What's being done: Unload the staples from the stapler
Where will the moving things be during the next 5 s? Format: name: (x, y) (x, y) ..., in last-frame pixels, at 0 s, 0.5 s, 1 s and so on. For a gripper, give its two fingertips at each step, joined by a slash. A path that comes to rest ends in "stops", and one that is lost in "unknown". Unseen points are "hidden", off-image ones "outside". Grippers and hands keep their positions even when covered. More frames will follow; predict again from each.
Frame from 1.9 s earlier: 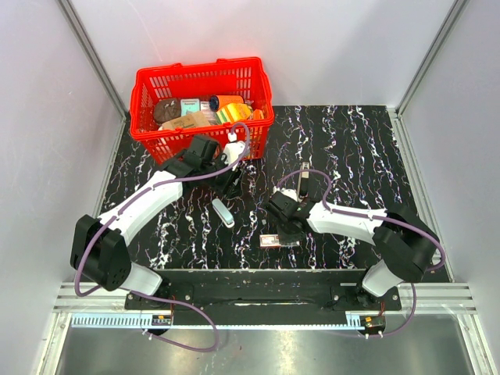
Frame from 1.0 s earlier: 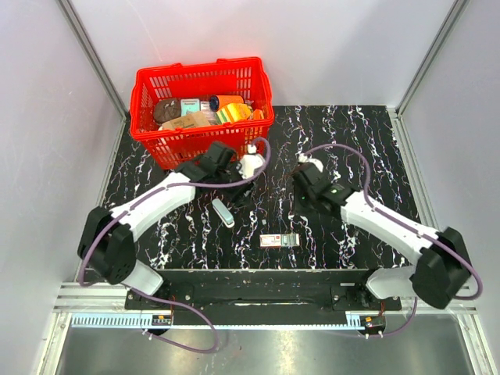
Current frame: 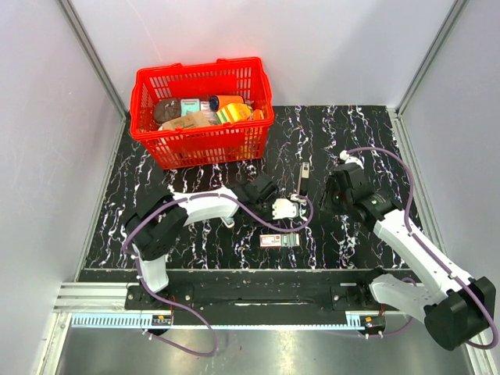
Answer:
small staple strip: hidden hidden hidden (266, 218) hidden hidden hidden hidden hidden (262, 145) (268, 154)
left gripper: (267, 219)/(259, 223) (267, 218)/(260, 222) (268, 216)/(260, 220) (267, 212)/(259, 216) (268, 216)/(262, 222) (269, 217)/(264, 222) (268, 217)/(265, 220) (268, 216)/(265, 219) (261, 180)/(257, 182) (264, 144)/(261, 146) (271, 149)/(269, 152)
right gripper: (320, 208)/(327, 212) (321, 208)/(327, 212) (321, 208)/(327, 212) (321, 208)/(327, 212) (321, 208)/(327, 212) (321, 208)/(327, 212) (321, 208)/(327, 212) (321, 206)/(327, 210) (315, 186)/(319, 194) (289, 159)/(292, 164) (277, 152)/(277, 156)

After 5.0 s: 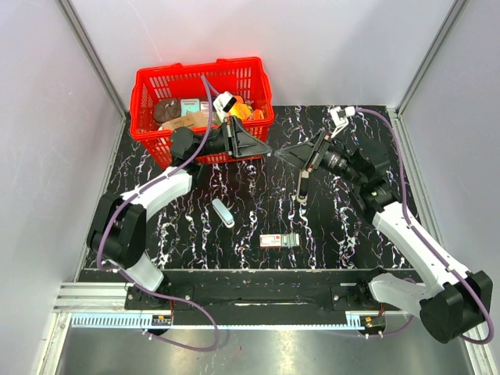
small staple strip: (269, 155) (270, 152) (270, 152) (269, 152) (269, 152) (271, 158) (284, 196) (287, 236) (286, 238) stops
left gripper: (272, 150)/(270, 152) (273, 148)/(270, 150) (272, 147)/(270, 149) (272, 147)/(270, 149) (272, 146)/(269, 150) (268, 146)/(265, 151) (256, 147)/(252, 151) (257, 178)/(248, 183) (257, 181)/(248, 186) stops
right gripper: (277, 152)/(276, 155) (271, 152)/(270, 156) (270, 152)/(269, 156) (269, 151)/(267, 154) (269, 151)/(268, 153) (272, 158)/(272, 160) (286, 195)/(287, 198) (288, 233)/(290, 236) (286, 236)/(288, 238) stops

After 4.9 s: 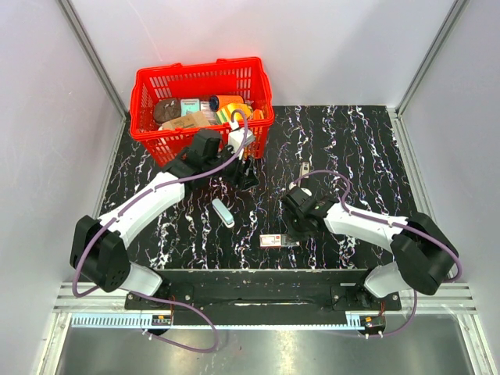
left gripper: (259, 182)/(249, 187) (259, 182)/(249, 187) (258, 182)/(248, 187) (258, 182)/(249, 187) (259, 183)/(249, 188) (255, 199)/(246, 204) (253, 226)/(244, 231) (261, 232)/(254, 237) (265, 236)/(260, 240) stops
right gripper: (286, 239)/(289, 240) (286, 239)/(289, 240) (286, 239)/(290, 240) (286, 239)/(291, 240) (286, 237)/(291, 237) (295, 234)/(300, 235) (307, 234)/(312, 236) (302, 238)/(306, 240) (299, 240)/(302, 242) (294, 240)/(297, 242) (288, 239)/(291, 241)

